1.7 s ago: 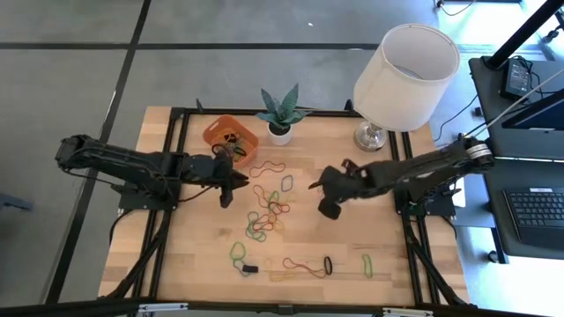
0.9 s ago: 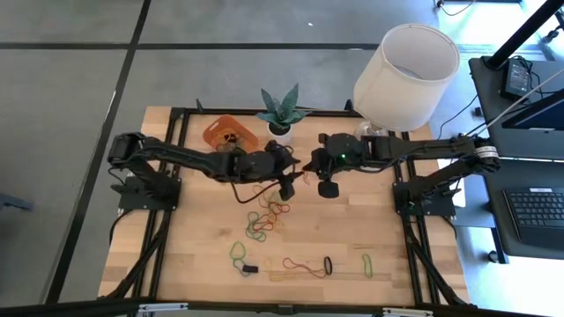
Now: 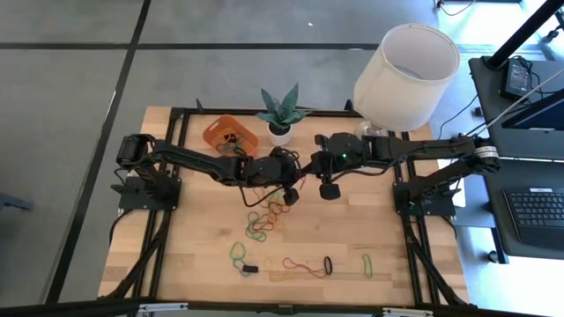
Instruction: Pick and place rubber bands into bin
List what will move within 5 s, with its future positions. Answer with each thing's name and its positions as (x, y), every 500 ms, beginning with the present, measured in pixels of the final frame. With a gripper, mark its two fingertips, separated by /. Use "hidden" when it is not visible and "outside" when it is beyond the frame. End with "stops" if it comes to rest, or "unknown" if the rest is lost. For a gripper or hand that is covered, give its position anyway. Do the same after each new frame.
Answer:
red rubber band: (302, 180) (291, 177) (264, 159) (241, 147) (233, 146) hidden hidden hidden (231, 145) hidden hidden
robot's left gripper: (306, 173)/(306, 174) (301, 173)/(301, 173) (264, 147)/(264, 147) (234, 132)/(234, 133) (233, 132)/(235, 134) (230, 129)/(235, 132) (243, 147)/(243, 147) (229, 171)/(229, 171) (222, 176)/(227, 180) (222, 180)/(227, 185) (226, 186)/(226, 186)
robot's right gripper: (301, 173)/(301, 172) (304, 170)/(304, 164) (305, 166)/(306, 158) (297, 160)/(299, 153) (294, 153)/(297, 147) (294, 157)/(297, 151) (311, 169)/(312, 167) (340, 176)/(341, 175) (341, 178)/(341, 177) (340, 177)/(340, 177) (338, 174)/(338, 173)

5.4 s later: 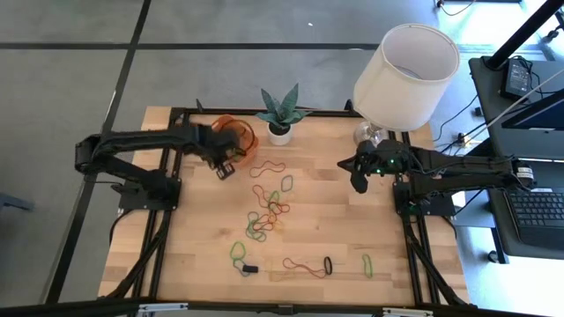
narrow green rubber band: (238, 156) hidden hidden hidden hidden (232, 140) (232, 140) (232, 140) (232, 140) (232, 140) hidden
robot's left gripper: (224, 157)/(224, 157) (230, 146)/(230, 147) (227, 139)/(230, 144) (231, 142)/(235, 145) (252, 185)/(252, 185) (240, 203)/(240, 203) (229, 199)/(229, 199) (229, 200)/(229, 200) (228, 201)/(228, 201) (250, 186)/(250, 189) (278, 169)/(280, 179)
robot's right gripper: (337, 165)/(338, 165) (336, 164)/(336, 163) (335, 165)/(335, 165) (335, 166)/(335, 165) (335, 166)/(335, 165) (330, 177)/(330, 177) (333, 220)/(333, 220) (331, 256)/(336, 254) (329, 265)/(333, 262) (328, 218)/(328, 218) (315, 177)/(315, 177)

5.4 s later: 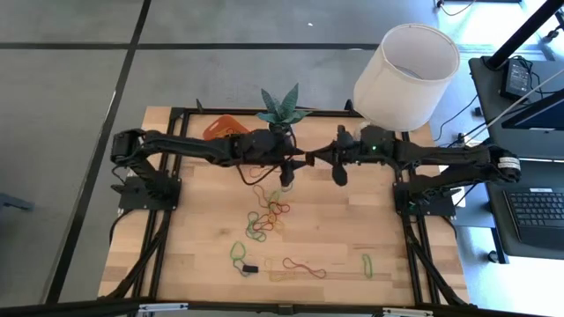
black rubber band: (309, 159) (310, 157) (310, 157) (295, 153) hidden hidden hidden hidden hidden (234, 142) (234, 142)
robot's left gripper: (305, 153)/(308, 163) (312, 151)/(315, 159) (313, 158)/(313, 158) (300, 156)/(300, 156) (244, 138)/(244, 138) (238, 145)/(238, 145) (232, 142)/(235, 147) (232, 136)/(235, 141) (233, 150)/(233, 150) (239, 177)/(239, 177) (239, 184)/(239, 184)

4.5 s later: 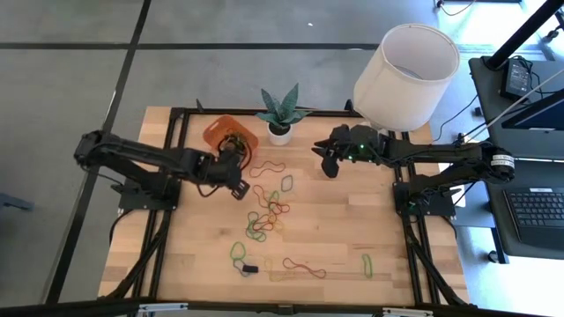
long red rubber band: (304, 268) (304, 268) (304, 268) (304, 268) (304, 268) (304, 268) (304, 268) (304, 268) hidden hidden (248, 158)
robot's left gripper: (239, 177)/(239, 177) (239, 184)/(239, 184) (230, 202)/(230, 202) (221, 219)/(221, 219) (217, 225)/(217, 225) (217, 226)/(217, 226) (217, 225)/(217, 226) (217, 226)/(217, 226) (218, 225)/(218, 225) (226, 208)/(226, 208) (232, 194)/(233, 194)
robot's right gripper: (312, 150)/(314, 145) (313, 153)/(315, 148) (307, 185)/(307, 185) (293, 223)/(293, 223) (287, 253)/(286, 248) (289, 261)/(288, 256) (287, 266)/(287, 264) (288, 256)/(288, 255) (279, 217)/(279, 217) (267, 176)/(267, 176) (246, 146)/(246, 146)

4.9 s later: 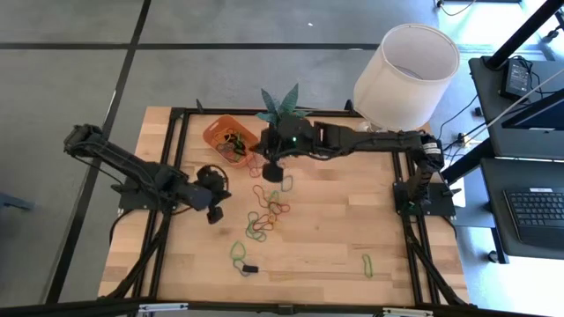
long red rubber band: (252, 162) (232, 143) (229, 148) stops
robot's left gripper: (231, 196)/(231, 196) (232, 190)/(232, 190) (231, 187)/(231, 187) (231, 186)/(231, 186) (229, 185)/(229, 185) (229, 185)/(229, 185) (230, 188)/(230, 188) (252, 191)/(252, 191) (276, 186)/(279, 190) (275, 193)/(277, 196) (268, 189)/(269, 189)
robot's right gripper: (250, 151)/(250, 151) (232, 130)/(232, 130) (230, 138)/(230, 138) (238, 145)/(238, 142) (239, 141)/(240, 137) (255, 158)/(256, 158) (289, 200)/(289, 199) (332, 196)/(332, 196) (348, 193)/(348, 193) stops

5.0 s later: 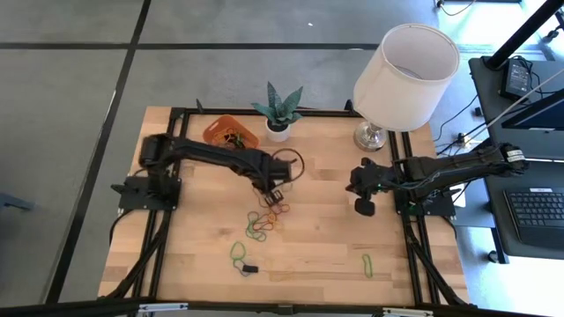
green rubber band: (274, 197) hidden hidden hidden hidden hidden (227, 137) stops
robot's left gripper: (267, 187)/(267, 187) (235, 140)/(235, 140) (227, 129)/(227, 129) (226, 132)/(226, 132) (224, 130)/(228, 134) (227, 132)/(228, 133) (234, 168)/(234, 168) (242, 215)/(242, 215) (251, 246)/(251, 249) (273, 250)/(269, 257) (274, 260)/(270, 265)
robot's right gripper: (346, 191)/(346, 190) (340, 182)/(340, 181) (336, 169)/(336, 168) (336, 160)/(336, 159) (336, 160)/(336, 159) (336, 160)/(336, 159) (336, 160)/(336, 159) (335, 162)/(336, 162) (335, 162)/(336, 162) (336, 163)/(336, 162) (340, 166)/(340, 165)

